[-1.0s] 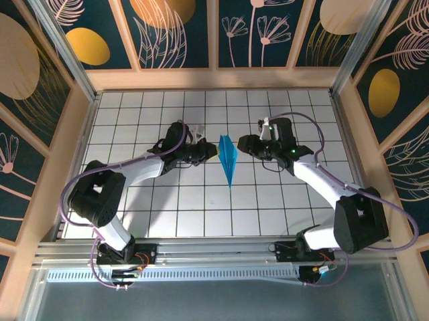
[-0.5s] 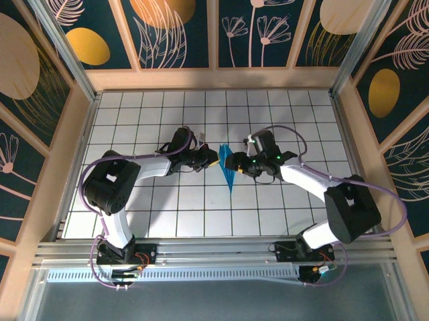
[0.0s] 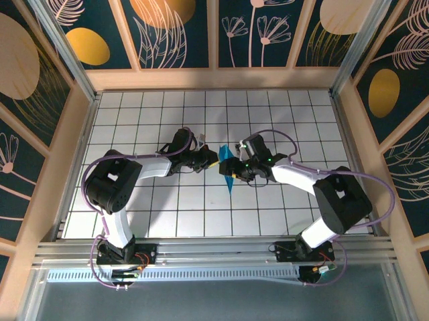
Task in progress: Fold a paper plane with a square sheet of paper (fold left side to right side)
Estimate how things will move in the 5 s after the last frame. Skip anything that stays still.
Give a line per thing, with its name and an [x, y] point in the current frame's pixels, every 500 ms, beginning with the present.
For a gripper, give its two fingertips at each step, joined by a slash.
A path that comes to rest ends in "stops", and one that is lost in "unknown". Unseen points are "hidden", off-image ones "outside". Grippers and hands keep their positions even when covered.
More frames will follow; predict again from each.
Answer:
blue paper airplane: [227, 165] [227, 167] [227, 169] [227, 170] [227, 170] [226, 171] [226, 171] [225, 171] [222, 160] [221, 134] [221, 135]
robot's left gripper: [219, 160]/[219, 160] [219, 161]/[219, 161] [218, 162]/[218, 162] [218, 164]/[218, 164] [218, 164]/[218, 164] [218, 165]/[218, 165] [218, 167]/[218, 167] [217, 167]/[218, 166] [205, 158]/[212, 153] [169, 160]/[183, 154] [166, 166]/[181, 159]
robot's right gripper: [220, 172]/[231, 176] [222, 174]/[230, 176] [224, 174]/[231, 176] [223, 174]/[232, 176] [225, 175]/[231, 176] [226, 178]/[230, 179] [224, 179]/[227, 180] [225, 180]/[227, 181] [222, 168]/[223, 168] [223, 140]/[223, 140] [221, 143]/[221, 143]

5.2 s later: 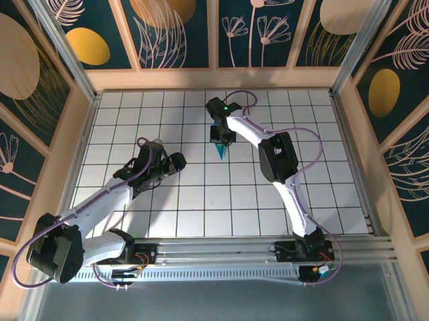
robot's left gripper: [166, 167]/[181, 160] [167, 167]/[182, 161] [167, 167]/[182, 160] [166, 167]/[182, 160] [166, 167]/[182, 160] [167, 165]/[182, 158] [155, 152]/[175, 142] [118, 137]/[144, 128] [108, 142]/[132, 134] [114, 144]/[138, 139] [109, 150]/[133, 144]
robot's right gripper: [221, 144]/[221, 144] [221, 145]/[221, 145] [220, 145]/[223, 145] [221, 145]/[226, 145] [222, 146]/[227, 146] [220, 144]/[227, 145] [223, 139]/[236, 140] [268, 141]/[291, 146] [291, 147]/[314, 153] [290, 146]/[313, 150] [293, 144]/[316, 148]

